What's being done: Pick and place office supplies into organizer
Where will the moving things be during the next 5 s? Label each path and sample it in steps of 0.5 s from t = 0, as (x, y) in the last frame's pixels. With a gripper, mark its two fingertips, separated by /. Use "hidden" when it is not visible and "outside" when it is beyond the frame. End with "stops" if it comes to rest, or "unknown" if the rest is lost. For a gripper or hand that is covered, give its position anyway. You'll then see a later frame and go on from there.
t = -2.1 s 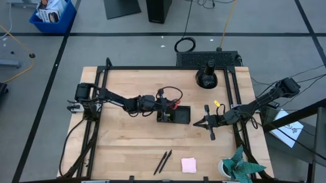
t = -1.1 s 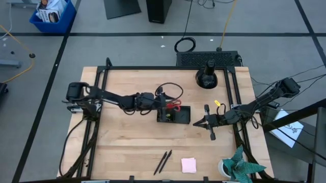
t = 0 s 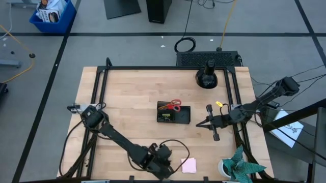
black pen: hidden hidden (160, 163) (160, 163) (158, 163) hidden hidden hidden hidden (169, 103) (168, 103)
robot's left gripper: (169, 156)/(171, 161) (164, 156)/(167, 160) (162, 153)/(166, 157) (160, 154)/(164, 159) (155, 155)/(157, 158) (161, 156)/(162, 157) (168, 134)/(169, 135) (153, 102)/(154, 103) (167, 98)/(168, 98) (172, 100)/(173, 101) (172, 102)/(172, 103)

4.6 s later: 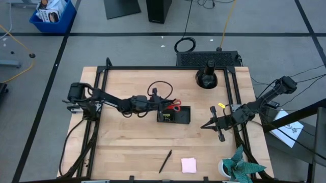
robot's left gripper: (173, 101)/(173, 102) (172, 102)/(172, 103) (170, 103)/(170, 104) (168, 103)/(168, 104) (168, 104)/(168, 105) (167, 105)/(168, 106) (169, 103)/(170, 107) (169, 103)/(171, 110) (172, 149)/(174, 154) (178, 164)/(180, 169) (167, 157)/(170, 162)

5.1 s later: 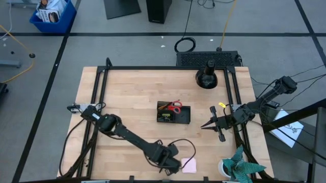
black pen: (166, 162) (166, 162) (166, 162) hidden hidden hidden hidden hidden hidden (160, 146) hidden
robot's left gripper: (166, 154)/(169, 161) (167, 149)/(171, 157) (166, 151)/(168, 155) (166, 154)/(166, 155) (168, 152)/(169, 157) (165, 151)/(167, 158) (164, 152)/(166, 156) (168, 153)/(168, 154) (175, 150)/(175, 151) (182, 136)/(182, 136) (175, 104)/(176, 104)

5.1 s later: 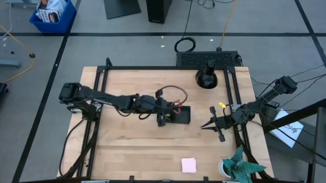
robot's left gripper: (176, 107)/(176, 108) (173, 103)/(173, 104) (174, 102)/(174, 103) (175, 105)/(175, 106) (173, 105)/(173, 105) (167, 102)/(167, 102) (154, 146)/(154, 146) (171, 151)/(171, 151) (174, 152)/(174, 153) (173, 155)/(173, 156) (175, 151)/(175, 152)
robot's right gripper: (201, 128)/(201, 128) (201, 128)/(201, 128) (201, 128)/(201, 127) (201, 128)/(201, 127) (201, 128)/(201, 128) (201, 129)/(201, 128) (199, 135)/(199, 133) (198, 148)/(193, 138) (201, 167)/(193, 157) (198, 169)/(191, 161) (197, 172)/(190, 166)

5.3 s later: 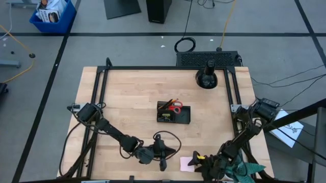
pink sticky note pad: (187, 164) (179, 159) (178, 157) (178, 157) (177, 157) (177, 158) (177, 158) (178, 159) (180, 154) (181, 148) (183, 142)
robot's left gripper: (176, 151)/(176, 151) (174, 161)/(174, 161) (177, 163)/(177, 163) (175, 156)/(175, 156) (175, 154)/(175, 155) (176, 158)/(176, 158) (173, 152)/(173, 152) (174, 154)/(174, 154) (174, 154)/(175, 155) (172, 156)/(172, 157) (166, 156)/(166, 157)
robot's right gripper: (193, 167)/(188, 162) (186, 159)/(183, 153) (188, 163)/(185, 156) (185, 167)/(182, 160) (181, 167)/(178, 161) (183, 162)/(180, 155) (185, 161)/(182, 155) (186, 157)/(183, 151) (185, 154)/(184, 153) (185, 151)/(185, 151) (185, 146)/(185, 146)

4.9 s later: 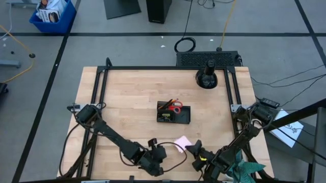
black pen: (166, 106) (166, 106) (166, 106) (166, 106) (166, 106) (166, 106) (166, 110) (166, 113) (169, 106) stops
black pen: (166, 104) (166, 104) (166, 104) (166, 104) (166, 104) (166, 104) (164, 110) (163, 114) (167, 106) stops
pink sticky note pad: (183, 144) (183, 133) (183, 122) (182, 110) (182, 111) (182, 112) (181, 114) hidden (184, 116) stops
red-handled scissors: (172, 107) (172, 107) (172, 107) (171, 106) (172, 106) (172, 107) (170, 115) (169, 119) (175, 102) stops
orange pencil: (169, 104) (169, 104) (169, 104) (169, 104) (169, 104) (169, 104) (167, 109) (165, 111) (166, 102) stops
robot's left gripper: (167, 156)/(167, 156) (164, 160)/(164, 160) (162, 162)/(162, 162) (161, 163)/(161, 164) (159, 164)/(159, 165) (159, 164)/(159, 165) (159, 164)/(160, 165) (160, 163)/(160, 164) stops
robot's right gripper: (186, 146)/(186, 146) (183, 143)/(183, 143) (185, 125)/(185, 125) (183, 112)/(183, 112) (182, 111)/(182, 111) (183, 115)/(183, 115) (183, 123)/(182, 121) (183, 121)/(183, 116) (183, 121)/(183, 116) (183, 121)/(183, 116) (184, 125)/(184, 121)

